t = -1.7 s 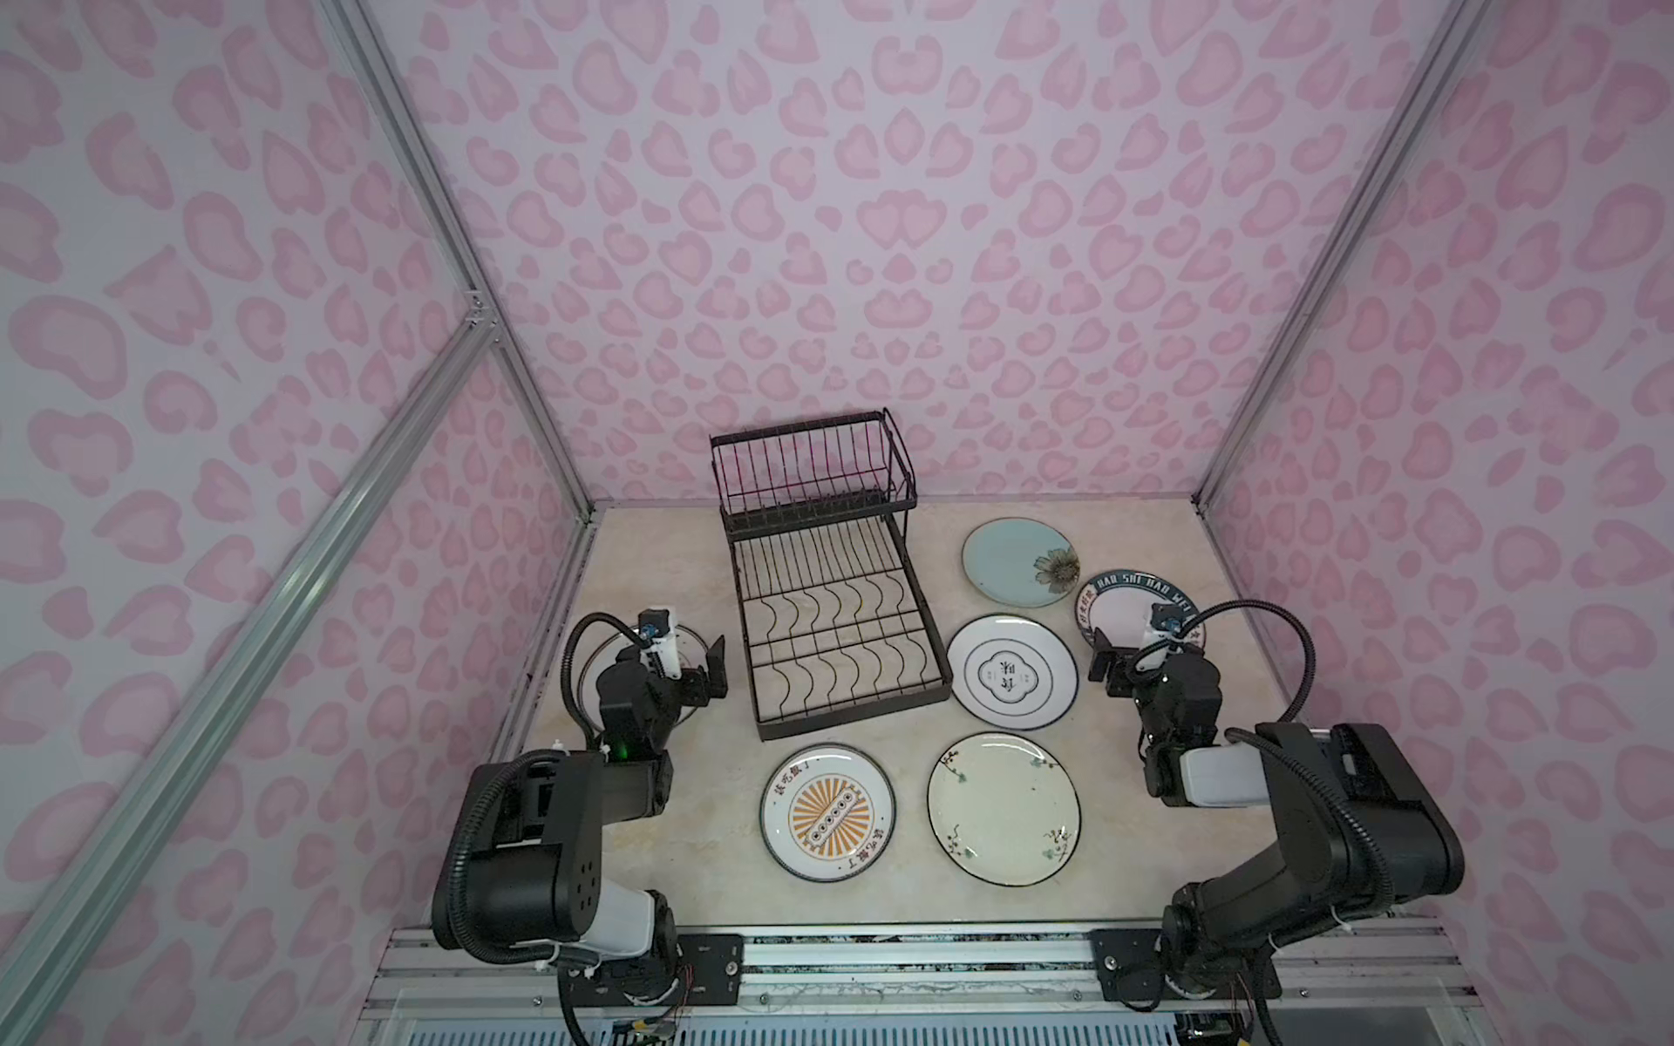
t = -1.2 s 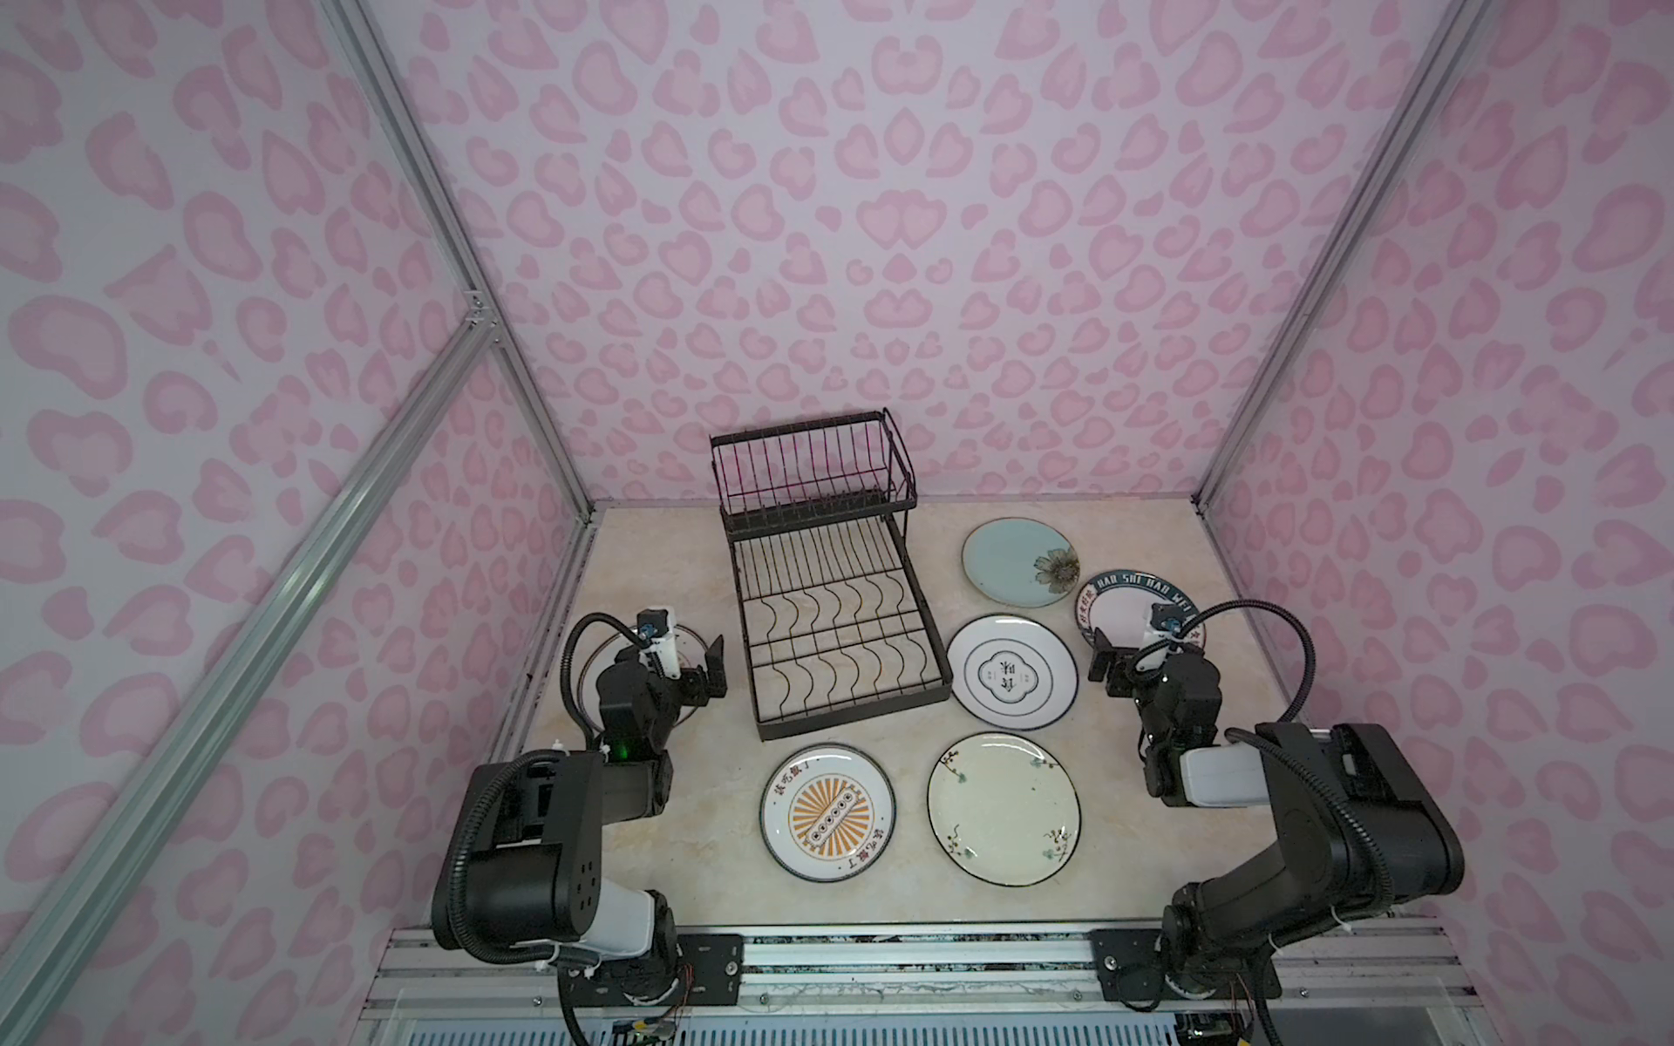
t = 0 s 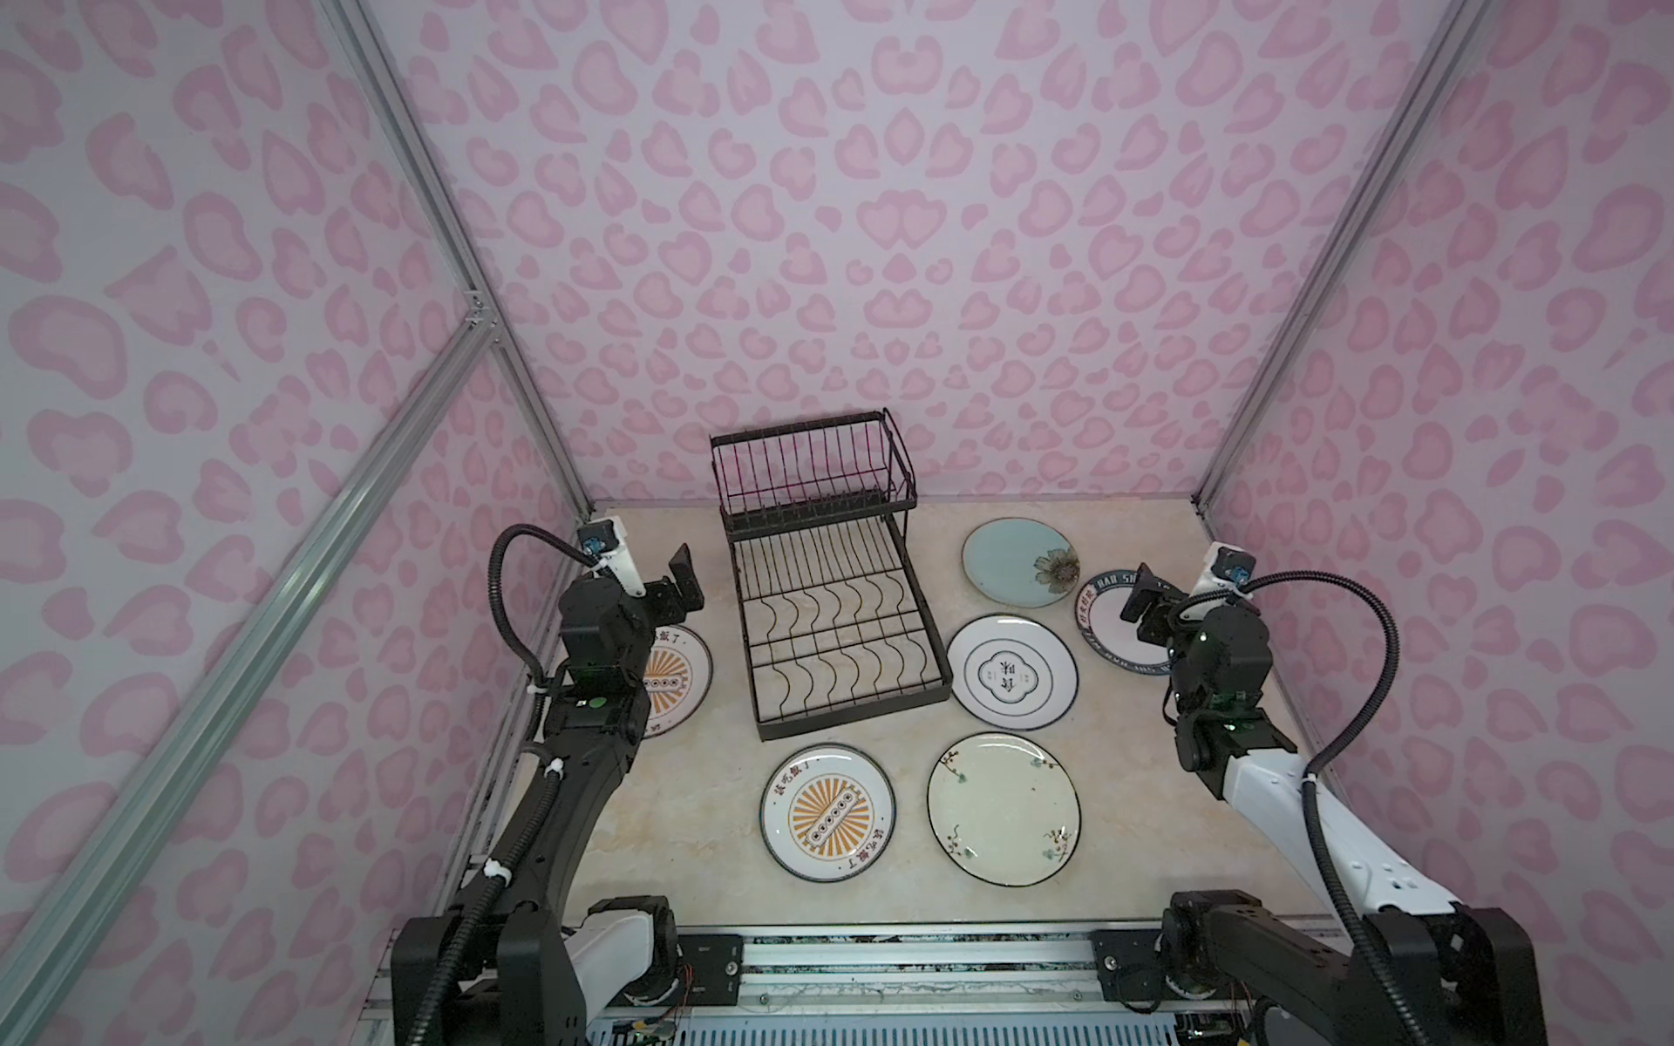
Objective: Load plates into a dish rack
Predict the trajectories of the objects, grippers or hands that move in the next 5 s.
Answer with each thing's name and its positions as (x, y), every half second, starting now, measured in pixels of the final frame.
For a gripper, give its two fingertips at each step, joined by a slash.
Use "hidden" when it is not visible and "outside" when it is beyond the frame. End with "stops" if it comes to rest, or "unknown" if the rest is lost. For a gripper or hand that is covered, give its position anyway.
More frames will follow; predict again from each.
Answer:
green-rimmed lettered plate: (1138, 622) (1138, 622) (1138, 622) (1138, 622) (1138, 622) (1138, 622) (1138, 622) (1138, 622) (1128, 609) (1116, 593) (1104, 576)
robot's left gripper: (618, 560)/(686, 548) (629, 571)/(691, 550) (651, 586)/(708, 562) (675, 593)/(727, 569) (696, 603)/(748, 581) (714, 619)/(769, 597) (731, 620)/(787, 599) (732, 623)/(789, 602) (726, 624)/(785, 604) (731, 615)/(791, 598) (768, 598)/(826, 586)
robot's right gripper: (1142, 568)/(1212, 585) (1139, 566)/(1199, 589) (1164, 597)/(1195, 635) (1192, 632)/(1212, 677) (1185, 658)/(1197, 693) (1184, 653)/(1190, 676) (1175, 646)/(1180, 663) (1175, 647)/(1179, 661) (1177, 655)/(1177, 656) (1192, 643)/(1193, 645) (1174, 599)/(1175, 600)

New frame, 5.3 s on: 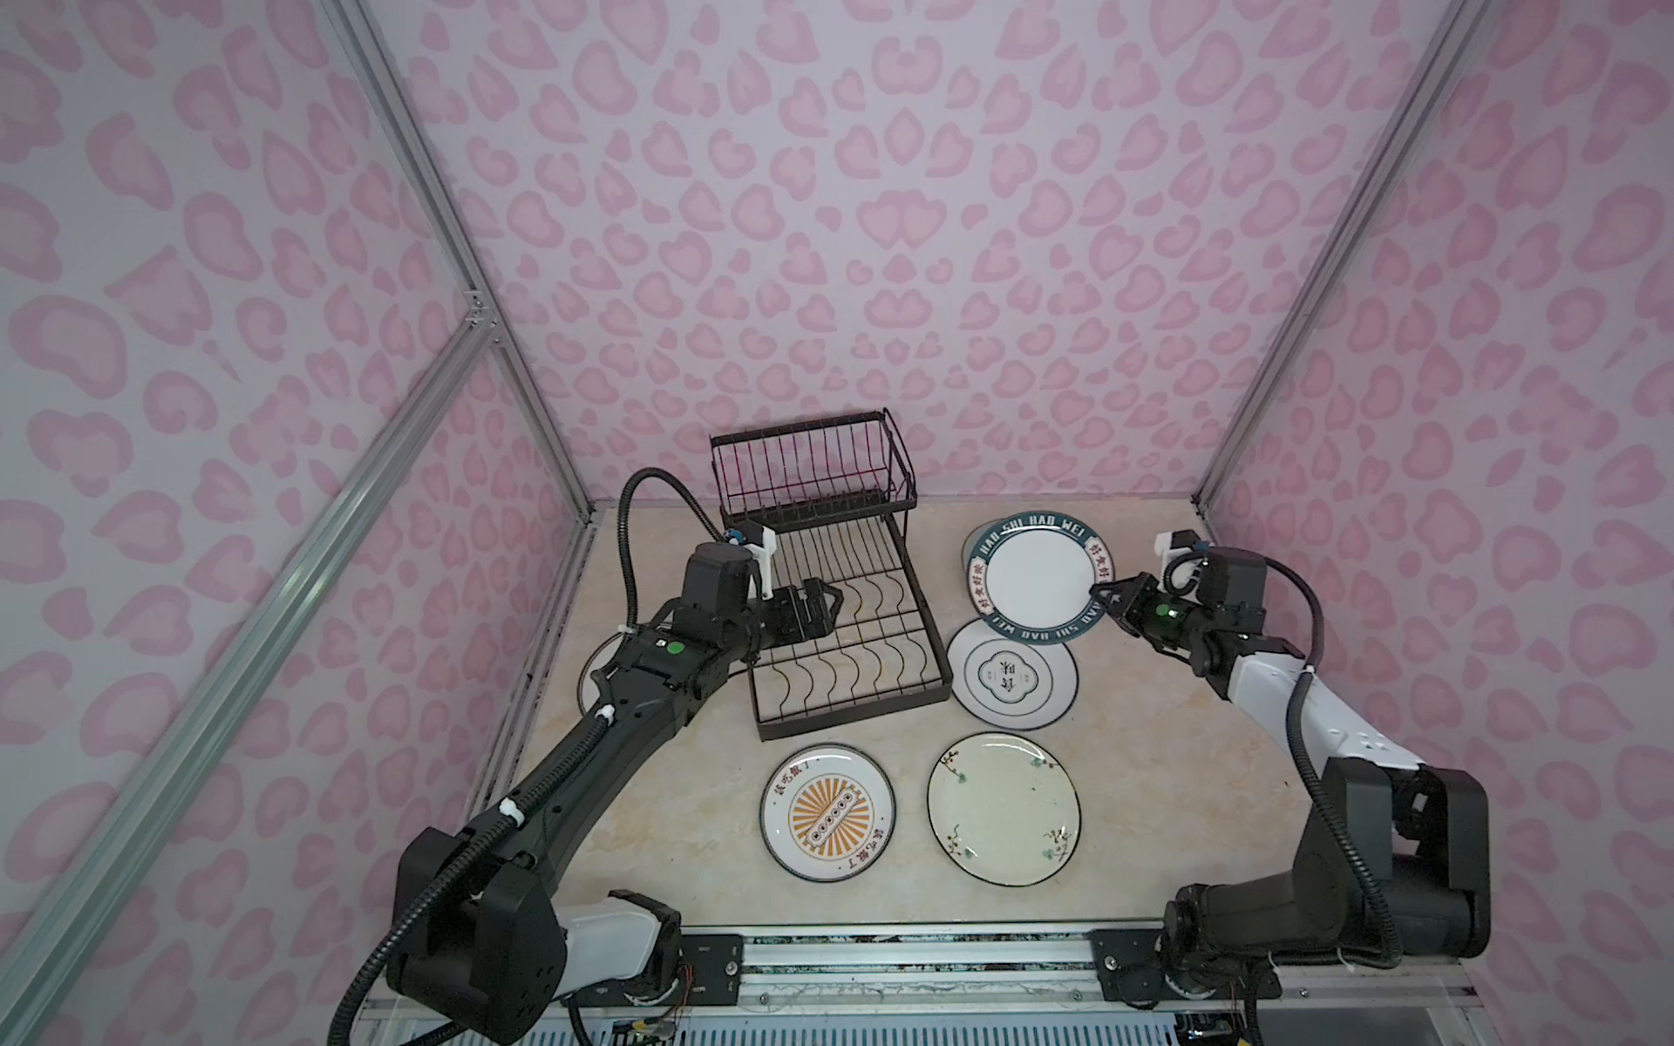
green-rimmed lettered plate: (1041, 578) (936, 588) (905, 599) (892, 603) (885, 604) (884, 602) (886, 597) (894, 583) (890, 571) (883, 563) (876, 552)
robot's left gripper: (787, 608)/(842, 596) (808, 616)/(859, 604) (814, 612)/(861, 599) (820, 611)/(862, 600) (829, 608)/(856, 600) (829, 603)/(838, 600) (834, 597)/(836, 597) (839, 573)/(841, 573) (831, 567)/(833, 567) (824, 561)/(826, 561) (816, 558)/(834, 553)
robot's right gripper: (1091, 590)/(1093, 591) (991, 589)/(991, 590) (959, 597)/(960, 598) (941, 601)/(941, 602) (940, 601)/(940, 602) (939, 597)/(940, 598) (941, 594)/(942, 595) (939, 575)/(945, 579) (932, 570)/(937, 574) (919, 571)/(922, 573) (919, 558)/(920, 558)

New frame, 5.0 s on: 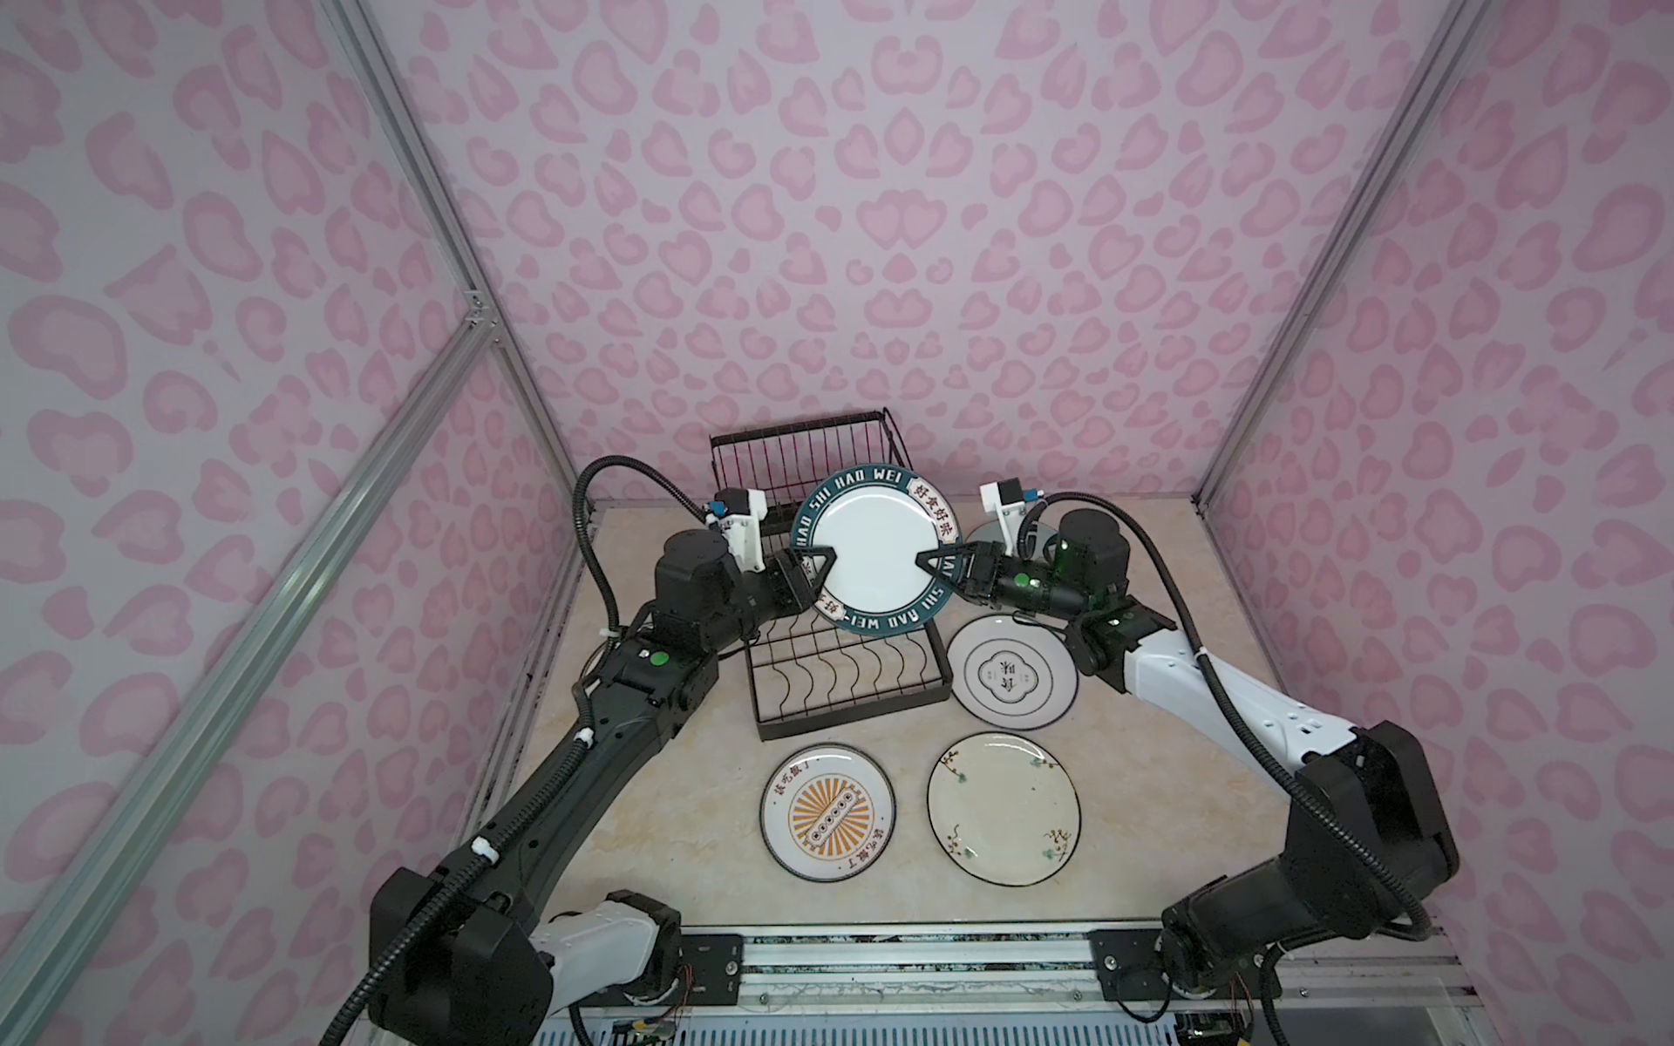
green-rimmed lettered plate: (876, 552) (879, 492) (874, 397) (874, 367) (880, 369) (869, 380) (874, 388) (876, 396) (874, 404) (873, 411) (872, 417)
robot's left gripper: (816, 558)/(834, 553) (724, 559)/(762, 547) (703, 596)/(742, 582) (710, 610)/(748, 597) (710, 626)/(747, 613) (711, 630)/(747, 617) stops
robot's right gripper: (919, 558)/(920, 558) (925, 500)/(927, 501) (918, 411)/(921, 412) (911, 377)/(915, 378) (911, 390)/(915, 390) (897, 396)/(901, 396) (904, 403)/(908, 403) (906, 408)/(910, 408) (906, 413)/(910, 413) (903, 420)/(906, 420) (900, 426)/(904, 426)

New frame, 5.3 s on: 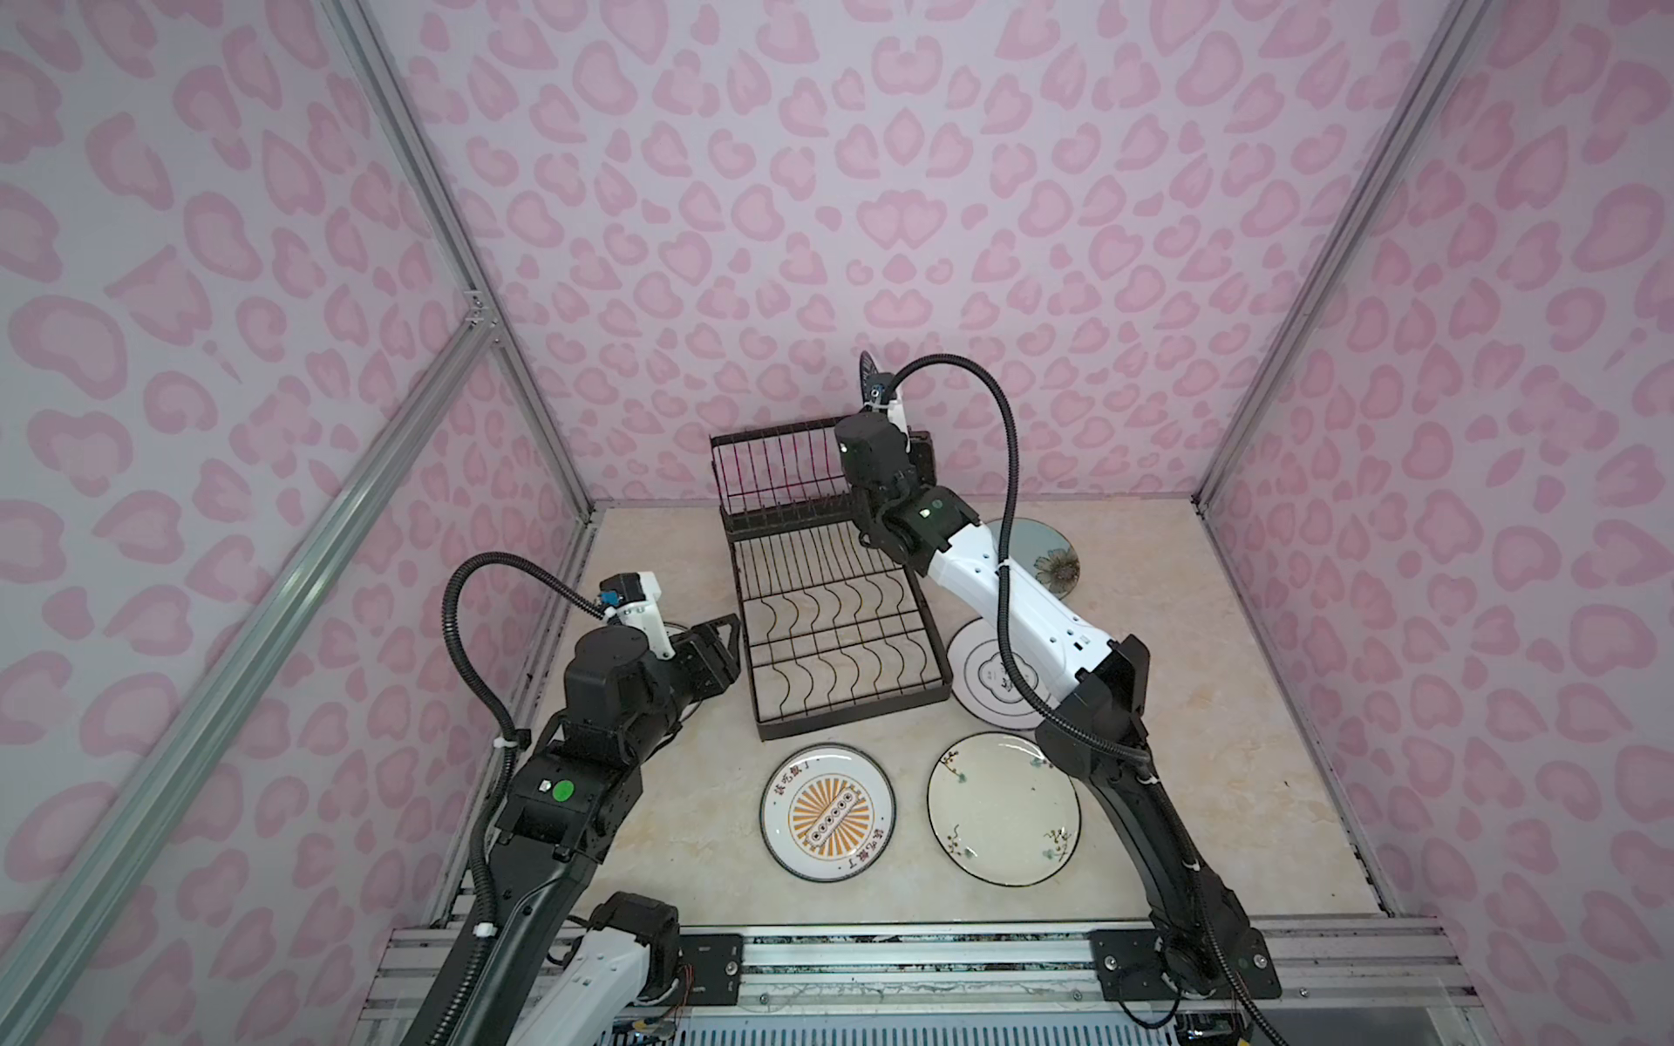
robot's left gripper: (698, 632)/(736, 619) (698, 632)/(735, 618) (697, 632)/(735, 618) (698, 631)/(736, 617) (700, 622)/(738, 606) (710, 655)/(746, 637) (715, 690)/(748, 672) (709, 685)/(743, 667) (713, 698)/(744, 681) (723, 684)/(750, 671) (733, 676)/(750, 668)
robot's right gripper: (901, 430)/(905, 430) (897, 437)/(905, 437) (882, 427)/(926, 427) (892, 397)/(947, 398) (974, 421)/(1028, 423) (958, 551)/(992, 547) (916, 584)/(939, 580) (900, 589)/(919, 583) (919, 617)/(937, 611) (930, 629)/(938, 626) (928, 627)/(932, 625)

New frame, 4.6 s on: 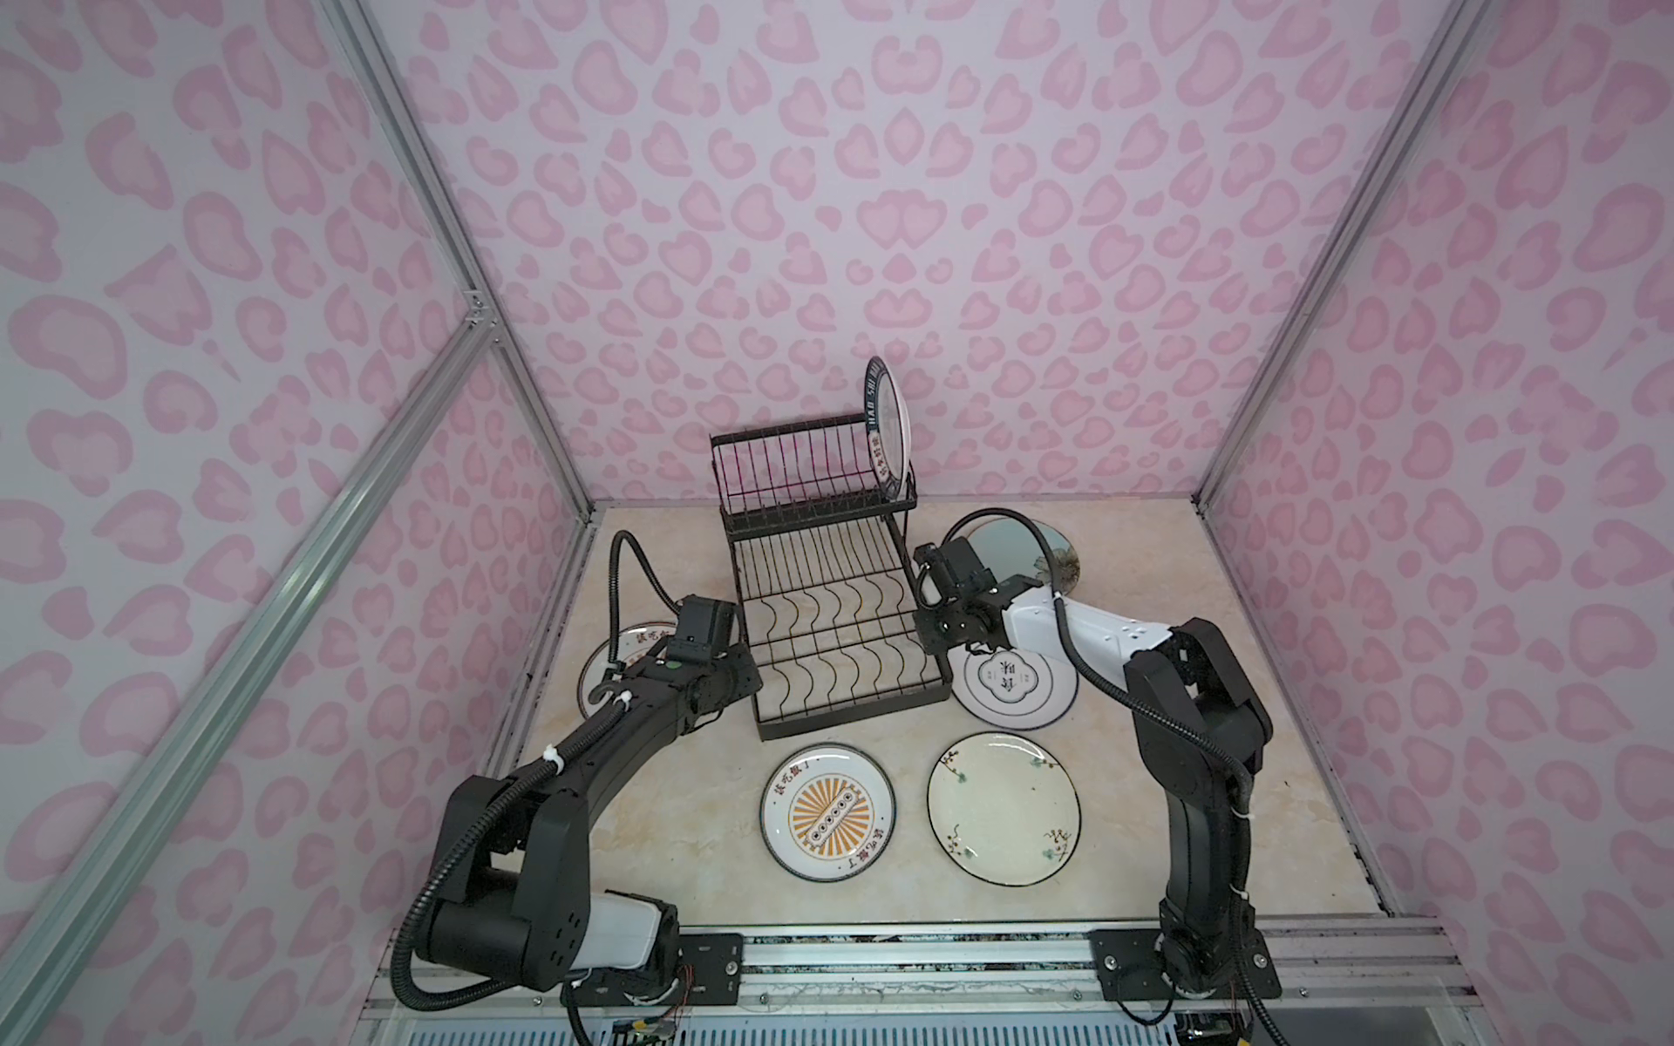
green-rimmed lettered plate: (887, 429) (887, 429) (872, 427) (852, 428) (839, 429) stops
robot's left gripper: (725, 683)/(750, 671) (737, 674)/(750, 668) (746, 669)/(749, 668) (737, 679)/(739, 678) (738, 685)/(740, 684) (740, 688)/(742, 687) (741, 694)/(744, 693) (733, 687)/(759, 675) (716, 661)/(744, 648) (744, 657)/(772, 644) (770, 639)/(798, 629)
robot's right gripper: (929, 628)/(936, 626) (928, 627)/(932, 625) (923, 620)/(925, 620) (909, 617)/(911, 616) (903, 615)/(904, 614) (900, 611)/(901, 610) (897, 612)/(902, 610) (897, 601)/(910, 596) (942, 584)/(963, 578) (1066, 627)/(1089, 633) (1076, 662)/(1093, 673)

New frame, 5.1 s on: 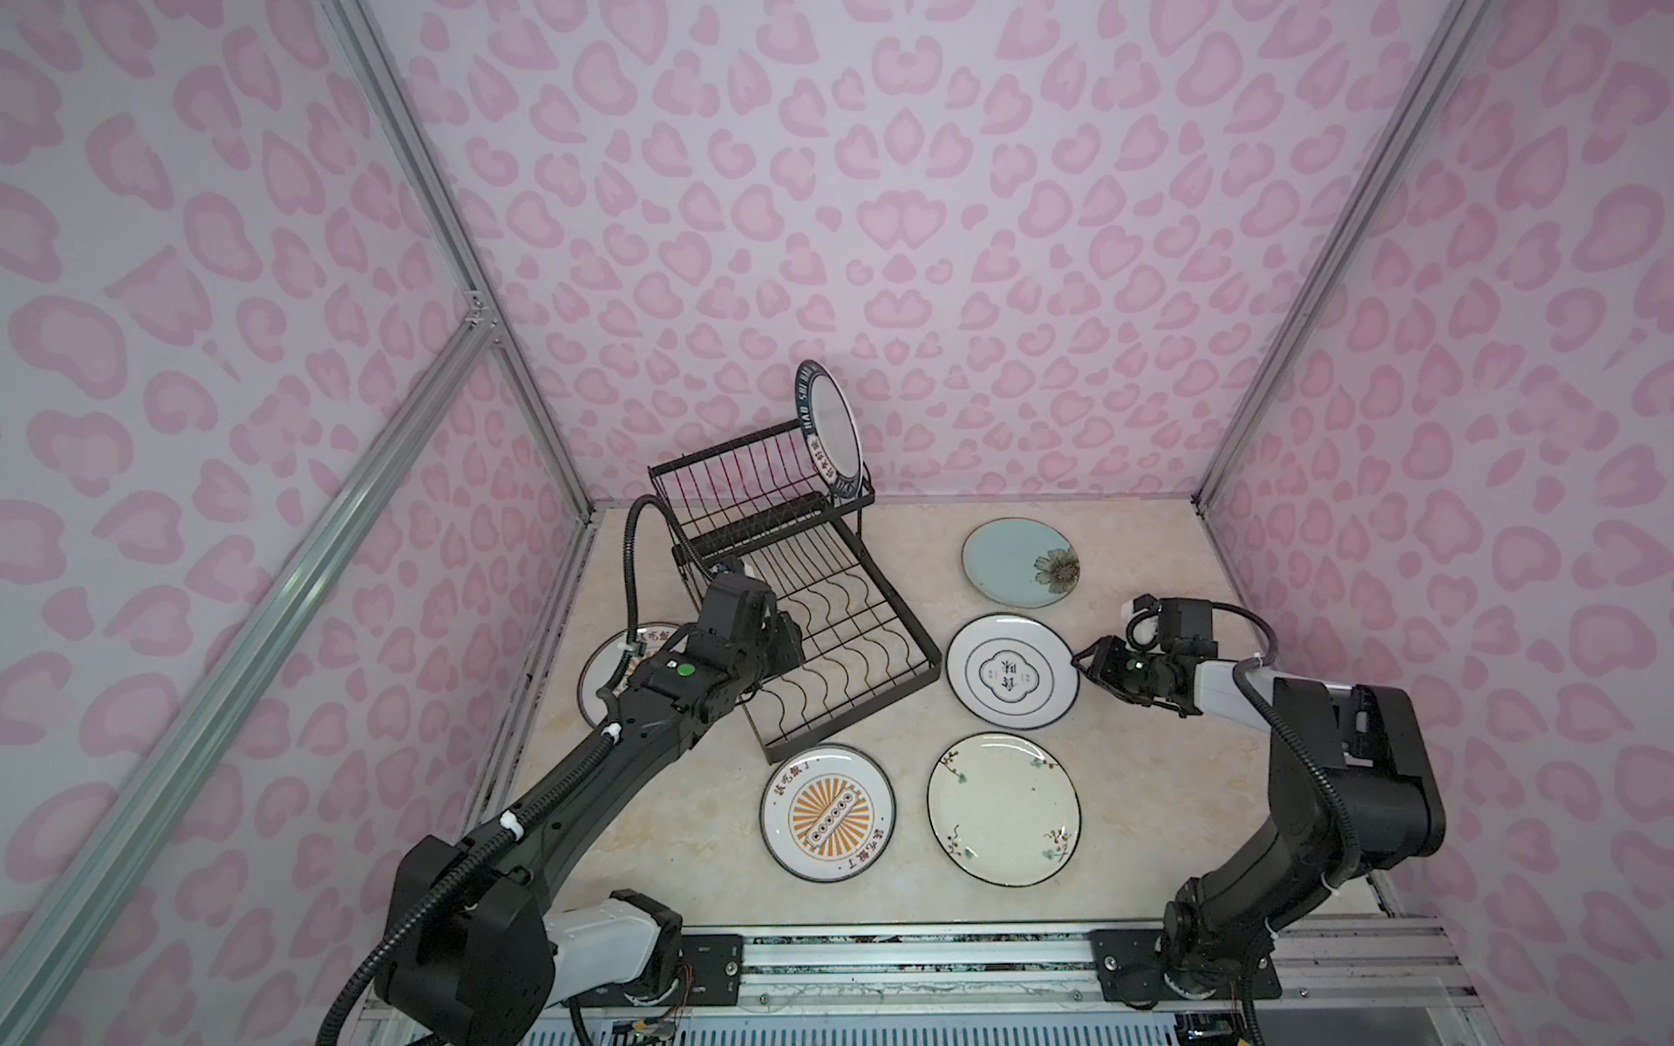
white plate with black characters: (1012, 672) (1012, 672) (1012, 672) (1008, 670) (1007, 669) (1013, 667) (1005, 650) (993, 630) (959, 617) (912, 618) (897, 620)
robot's left gripper: (771, 640)/(799, 630) (776, 642)/(804, 633) (782, 642)/(810, 633) (785, 646)/(812, 637) (783, 648)/(811, 639) (797, 640)/(825, 631) (819, 633)/(847, 624) (833, 627)/(860, 618) (842, 623)/(868, 614) (842, 623)/(867, 614) (841, 618)/(850, 615)
robot's right gripper: (1073, 661)/(1090, 672) (1064, 664)/(1078, 674) (1057, 674)/(1071, 684) (1050, 674)/(1062, 683) (1054, 676)/(1060, 681) (1064, 677)/(1065, 678) (1089, 660)/(1090, 662) (1089, 627)/(1090, 628) (1001, 611)/(1002, 612) (964, 606)/(965, 607) (952, 608)/(953, 608)

